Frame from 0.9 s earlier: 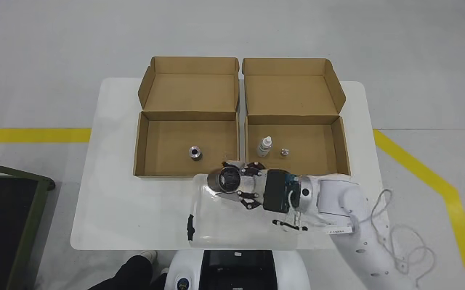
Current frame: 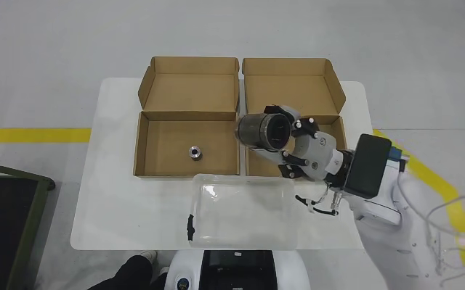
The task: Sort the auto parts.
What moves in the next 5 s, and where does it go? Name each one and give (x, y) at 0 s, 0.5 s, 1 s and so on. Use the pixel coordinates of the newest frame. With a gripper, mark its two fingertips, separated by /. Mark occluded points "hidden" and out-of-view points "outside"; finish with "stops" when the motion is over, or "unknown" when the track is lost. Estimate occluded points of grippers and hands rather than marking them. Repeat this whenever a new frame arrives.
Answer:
dark metal cylindrical sleeve: (263, 131) (262, 129) (234, 144) (221, 149) (218, 147) (214, 145) (214, 147) (217, 153) stops
robot's right gripper: (252, 148)/(267, 110) (250, 146)/(266, 109) (224, 158)/(235, 127) (212, 162)/(220, 137) (208, 155)/(216, 133) (207, 155)/(214, 136) (207, 156)/(214, 138) (206, 159)/(212, 142) (207, 164)/(215, 138) (202, 163)/(219, 118) (233, 158)/(261, 109)

